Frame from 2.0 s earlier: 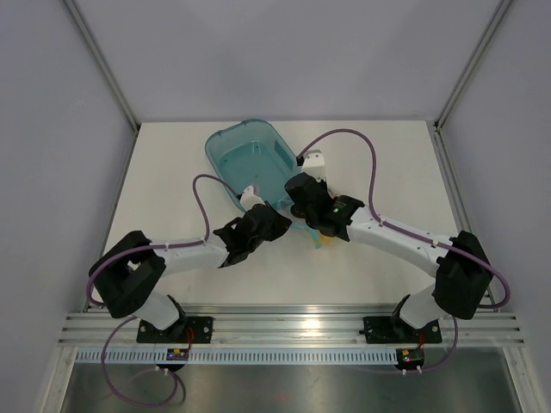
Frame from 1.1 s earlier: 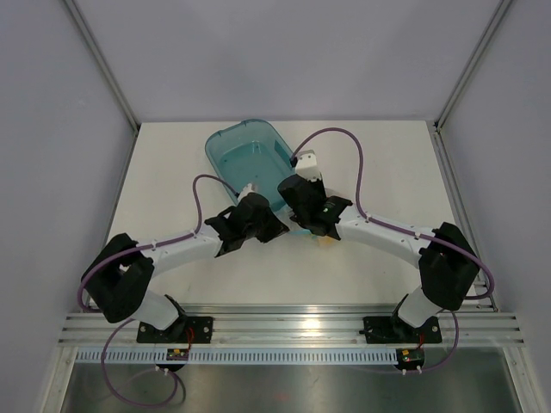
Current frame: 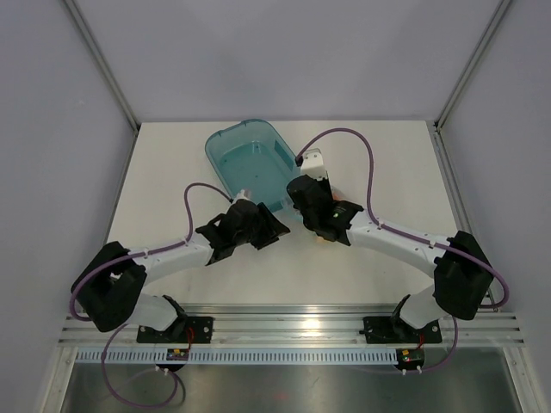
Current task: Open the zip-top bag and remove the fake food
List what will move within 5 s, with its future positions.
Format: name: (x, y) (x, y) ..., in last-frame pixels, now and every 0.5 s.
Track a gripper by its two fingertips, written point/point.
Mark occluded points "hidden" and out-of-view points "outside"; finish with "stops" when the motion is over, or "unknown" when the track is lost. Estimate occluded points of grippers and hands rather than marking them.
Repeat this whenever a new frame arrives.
yellow toy bell pepper: (324, 233) (324, 233) (324, 233) (324, 233) (322, 234) (321, 235) (321, 237) (317, 235) (311, 235) stops
robot's left gripper: (279, 236)/(288, 229) (287, 221)/(298, 211) (289, 221)/(298, 211) (297, 217)/(301, 212) (299, 215)/(299, 215) (294, 221)/(294, 221) (285, 243)/(285, 243) (283, 238)/(283, 238) (275, 239)/(275, 239) (256, 233)/(274, 226) (273, 227)/(289, 225)
robot's right gripper: (320, 185)/(320, 185) (319, 185)/(319, 185) (318, 185)/(318, 185) (317, 185)/(317, 185) (317, 185)/(317, 185) (316, 190)/(316, 190) (319, 189)/(319, 189) (309, 190)/(309, 190) (303, 198)/(303, 198) stops

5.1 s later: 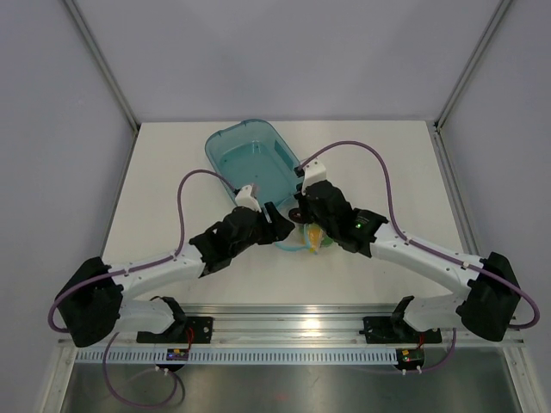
yellow toy bell pepper: (313, 234) (310, 234) (313, 236) (313, 237) (313, 237) (313, 238) (313, 240) (311, 240) (309, 240) (305, 239) (300, 235)
robot's left gripper: (277, 227)/(293, 224) (289, 222)/(304, 218) (294, 233)/(311, 229) (295, 234)/(312, 231) (295, 236)/(312, 233) (299, 234)/(316, 231) (306, 235)/(322, 233) (309, 237)/(322, 235) (307, 237)/(320, 236) (300, 230)/(314, 228) (292, 226)/(305, 223)
robot's right gripper: (300, 200)/(300, 200) (299, 200)/(299, 200) (294, 202)/(302, 198) (306, 191)/(331, 188) (325, 191)/(351, 197) (320, 200)/(343, 208) (316, 205)/(339, 213) (317, 204)/(338, 212) (321, 202)/(340, 209) (326, 199)/(344, 207) (331, 198)/(345, 204)

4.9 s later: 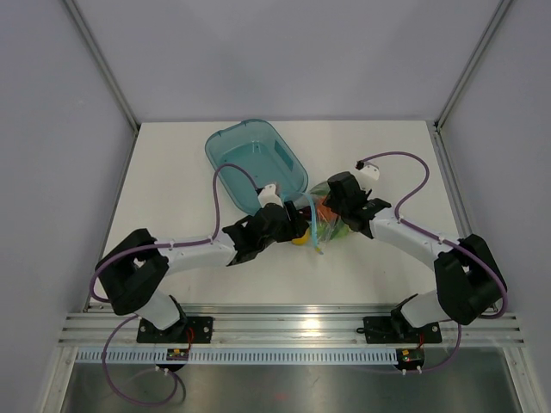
yellow toy bell pepper: (300, 236) (293, 226) (284, 217) (275, 209) (270, 198) (266, 188) (264, 181) (269, 178) (273, 179) (277, 181) (284, 184)
robot's left gripper: (293, 226)/(306, 224) (285, 217)/(299, 213) (276, 208)/(288, 203) (267, 200)/(279, 194) (261, 194)/(273, 186) (258, 184)/(269, 175) (254, 176)/(265, 167) (261, 174)/(272, 165) (266, 178)/(276, 169) (260, 176)/(277, 163) (248, 170)/(269, 154)

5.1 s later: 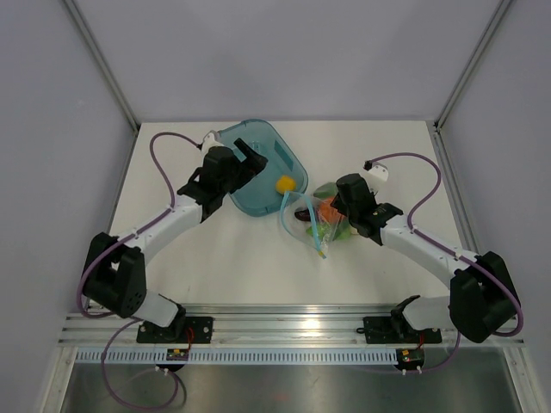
clear zip-top bag of fake food: (319, 219) (319, 219) (319, 219) (319, 219) (320, 219) (321, 219) (323, 220) (327, 221) stops
robot's left gripper: (245, 176)/(265, 159) (252, 195)/(272, 181) (256, 224)/(274, 214) (271, 225)/(283, 220) (282, 224)/(295, 220) (296, 220)/(306, 218) (303, 232)/(317, 230) (318, 238)/(332, 238) (326, 242)/(341, 243) (324, 241)/(339, 242) (315, 235)/(331, 236)
robot's right gripper: (338, 197)/(350, 203) (338, 196)/(354, 204) (337, 198)/(353, 205) (342, 201)/(345, 202) (344, 202)/(344, 202) (344, 202)/(344, 202) (344, 202)/(344, 202) (344, 203)/(344, 203) (343, 204)/(343, 204) (345, 196)/(364, 206) (356, 205)/(374, 218)

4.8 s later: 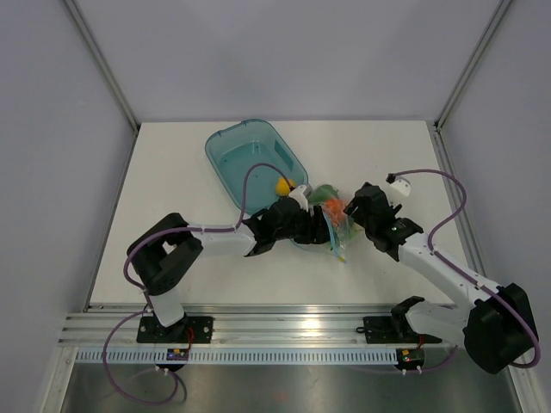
green toy chili pepper: (347, 226) (346, 226) (344, 226) (342, 226) (339, 227) (331, 234) (331, 236) (331, 236) (330, 237) (328, 236) (325, 233)
robot's left gripper: (320, 235)/(335, 236) (315, 234)/(330, 234) (314, 238)/(328, 237) (306, 242)/(321, 239) (311, 240)/(328, 238) (328, 234)/(346, 235) (331, 239)/(337, 239) (330, 239)/(337, 240) (330, 240)/(337, 241) (330, 241)/(337, 242) (329, 233)/(335, 234)
robot's right gripper: (352, 204)/(370, 215) (354, 206)/(368, 218) (356, 212)/(356, 212) (357, 213)/(357, 213) (353, 212)/(353, 212) (348, 214)/(348, 214) (350, 212)/(350, 212) (345, 208)/(359, 218) (344, 203)/(361, 215) (355, 211)/(355, 211) (367, 212)/(367, 212)

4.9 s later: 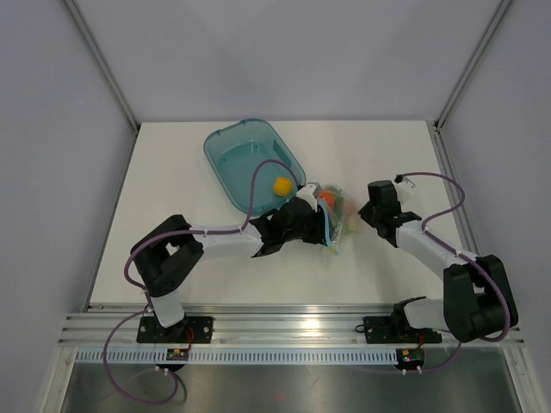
clear zip-top bag of fake food: (331, 218) (334, 218) (337, 220) (338, 222) (341, 225) stops
green toy chili pepper: (325, 233) (323, 234) (323, 235) (328, 237) (326, 236) (312, 236) (298, 238) (279, 205) (259, 167) (257, 166) (269, 179)
robot's left gripper: (329, 233)/(336, 234) (322, 236)/(329, 237) (321, 237)/(328, 237) (328, 240)/(334, 241) (324, 235)/(329, 236) (311, 239)/(317, 239) (292, 259)/(297, 260) (274, 202)/(281, 201) (252, 166)/(258, 162) (253, 169)/(258, 165) (252, 171)/(270, 158)
robot's right gripper: (366, 211)/(366, 211) (378, 213)/(378, 213) (380, 215)/(380, 215) (382, 215)/(382, 215) (388, 216)/(388, 216) (390, 218)/(390, 218) (391, 219)/(391, 219) (391, 219)/(391, 219) (389, 218)/(389, 218) stops

